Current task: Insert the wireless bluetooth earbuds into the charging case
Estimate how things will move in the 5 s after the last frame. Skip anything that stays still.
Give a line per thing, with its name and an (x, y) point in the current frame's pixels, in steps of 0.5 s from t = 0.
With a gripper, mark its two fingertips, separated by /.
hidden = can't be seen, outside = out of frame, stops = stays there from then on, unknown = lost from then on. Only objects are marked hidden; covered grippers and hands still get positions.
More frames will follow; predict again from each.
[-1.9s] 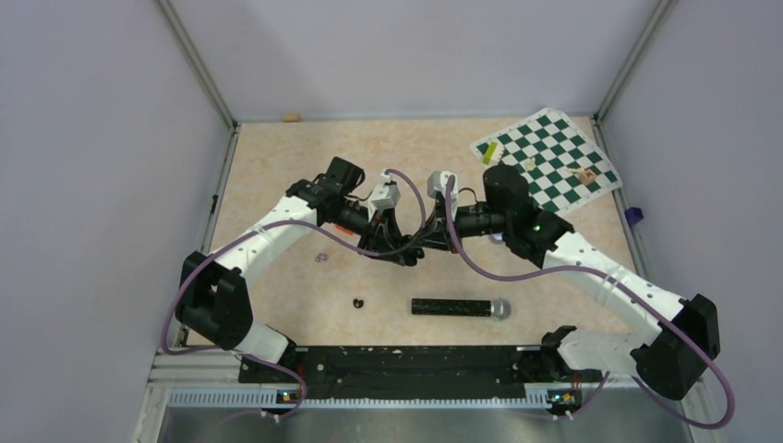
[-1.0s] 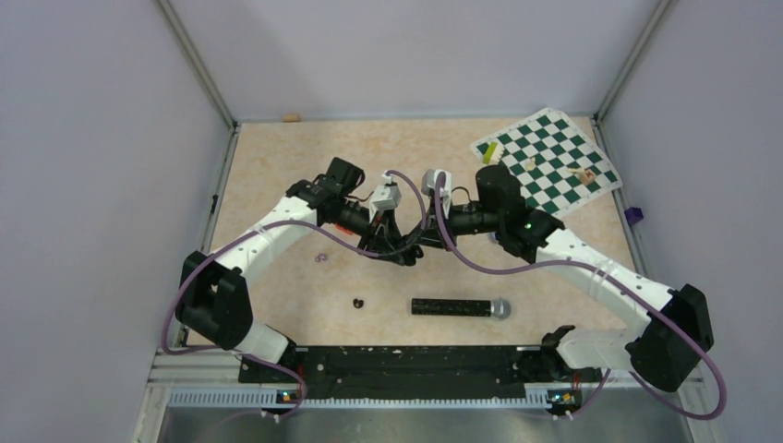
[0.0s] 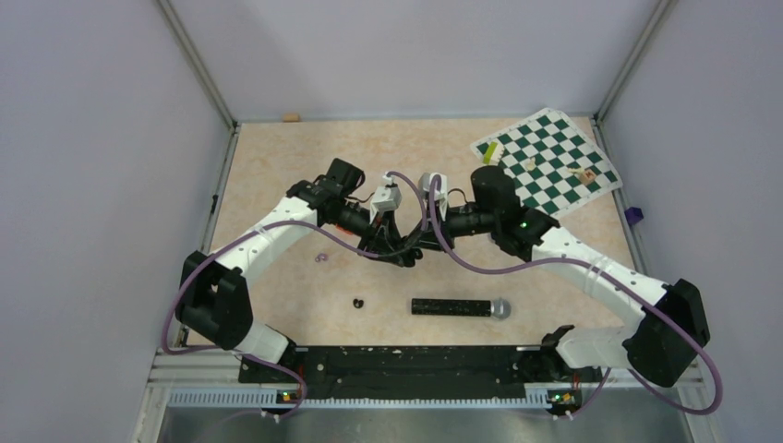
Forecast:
black charging case: (411, 252) (411, 251) (410, 249) (408, 247) (403, 241) (398, 235) (368, 215) (335, 214) (316, 216) stops
robot's left gripper: (408, 256)/(405, 263) (408, 255)/(406, 262) (407, 254)/(405, 262) (405, 252)/(402, 259) (403, 249)/(401, 257) (400, 245)/(398, 253) (366, 214)/(366, 223) (335, 222)/(337, 230) (317, 219)/(320, 226) stops
robot's right gripper: (404, 244)/(404, 242) (413, 249)/(413, 237) (441, 198)/(465, 166) (452, 181)/(481, 161) (446, 194)/(469, 171) (448, 189)/(474, 168) (437, 216)/(460, 190) (406, 268)/(411, 233) (382, 305)/(372, 272) (366, 309)/(358, 281) (362, 320)/(355, 295)

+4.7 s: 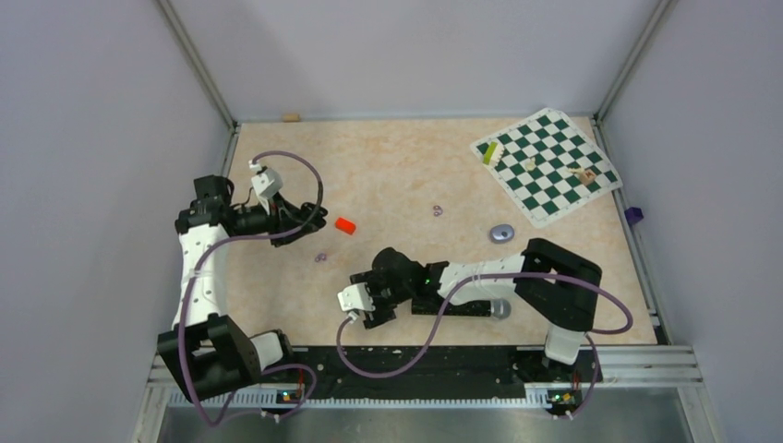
black earbud: hidden hidden hidden hidden hidden (377, 271) (376, 272) (369, 280) (366, 285) (366, 284) hidden
robot's right gripper: (366, 315)/(357, 289) (360, 315)/(354, 292) (352, 309)/(348, 292) (364, 291)/(363, 284) (388, 247)/(390, 238) (386, 261)/(389, 253) (382, 272)/(384, 264) (372, 290)/(372, 281) (363, 288)/(365, 269) (362, 286)/(367, 267) (363, 293)/(366, 274)

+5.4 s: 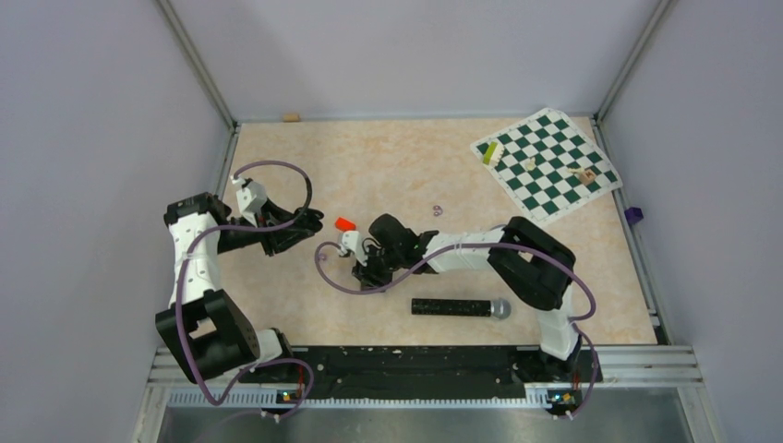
black earbud: hidden hidden (366, 284) (366, 284) (365, 283) (364, 283) (363, 283) hidden hidden hidden (437, 240)
robot's right gripper: (362, 289)/(363, 277) (362, 281)/(363, 276) (372, 274)/(375, 257) (380, 297)/(374, 270) (367, 287)/(359, 266) (366, 287)/(361, 279) (367, 283)/(365, 277) (424, 236)/(426, 230) (436, 241)/(441, 234) (430, 251)/(440, 236) (445, 234)/(458, 220)

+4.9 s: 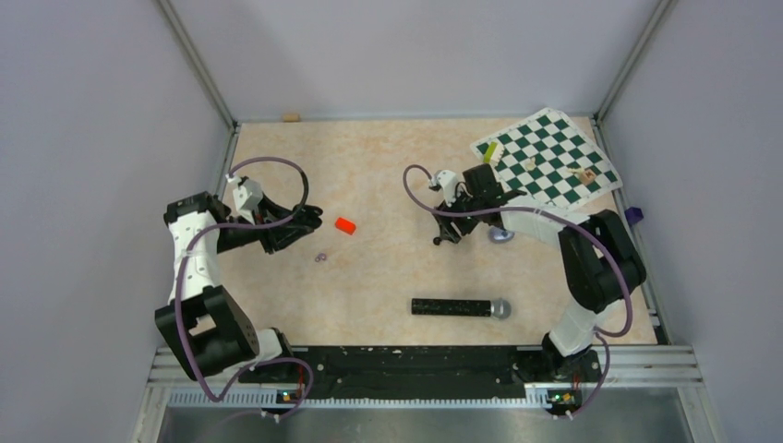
black earbud: (437, 240) (436, 240) (434, 242) (434, 249) (435, 257) (439, 261) hidden hidden hidden (442, 257) (442, 257)
robot's right gripper: (442, 236)/(454, 221) (450, 232)/(464, 218) (436, 235)/(446, 219) (435, 245)/(442, 229) (436, 253)/(443, 237) (438, 250)/(444, 233) (442, 256)/(441, 234) (436, 272)/(431, 251) (433, 258)/(431, 236) (434, 247)/(435, 226) (439, 239)/(443, 218)

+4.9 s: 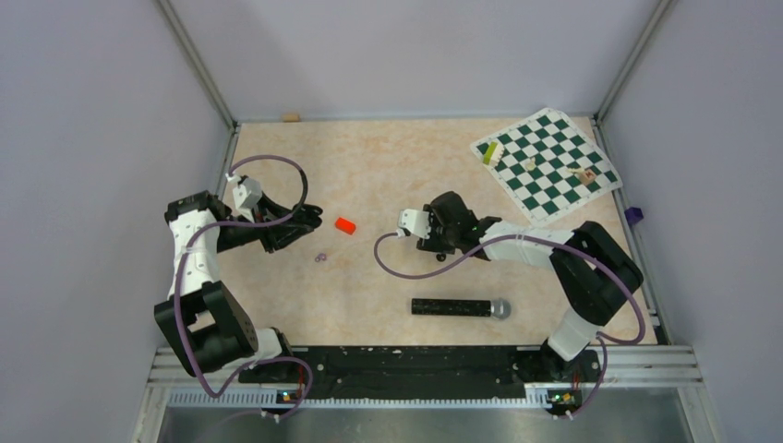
robot's right gripper: (439, 239)/(442, 218) (434, 247)/(434, 225) (439, 258)/(437, 237) (437, 253)/(437, 232) (436, 252)/(436, 230) (434, 246)/(435, 226) (438, 227)/(440, 205) (448, 254)/(446, 243) (448, 266)/(446, 259) (442, 263)/(439, 256) (441, 259)/(439, 255)

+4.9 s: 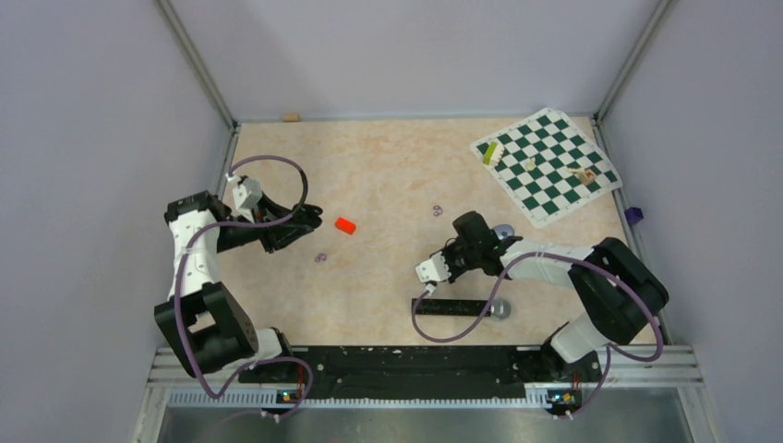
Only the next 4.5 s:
black charging case: (310, 217) (310, 217) (319, 219) (352, 213) (384, 210) (395, 215) (395, 218) (397, 221) (399, 219) (401, 216)
black earbud: hidden hidden hidden hidden (426, 205) (425, 213) (419, 221) (415, 226) stops
robot's left gripper: (310, 219)/(313, 226) (310, 219)/(313, 226) (320, 222)/(322, 230) (351, 218)/(350, 226) (382, 206)/(383, 213) (394, 220)/(394, 228) (394, 224)/(394, 233) (398, 226)/(397, 235) (399, 222)/(399, 231) (399, 219)/(400, 227)
robot's right gripper: (441, 260)/(438, 255) (440, 254)/(439, 251) (433, 243)/(432, 242) (428, 208)/(428, 206) (432, 203)/(432, 201) (429, 214)/(429, 212) (423, 222)/(423, 220) (420, 226)/(420, 224) (415, 227)/(415, 225) (413, 221)/(413, 220)

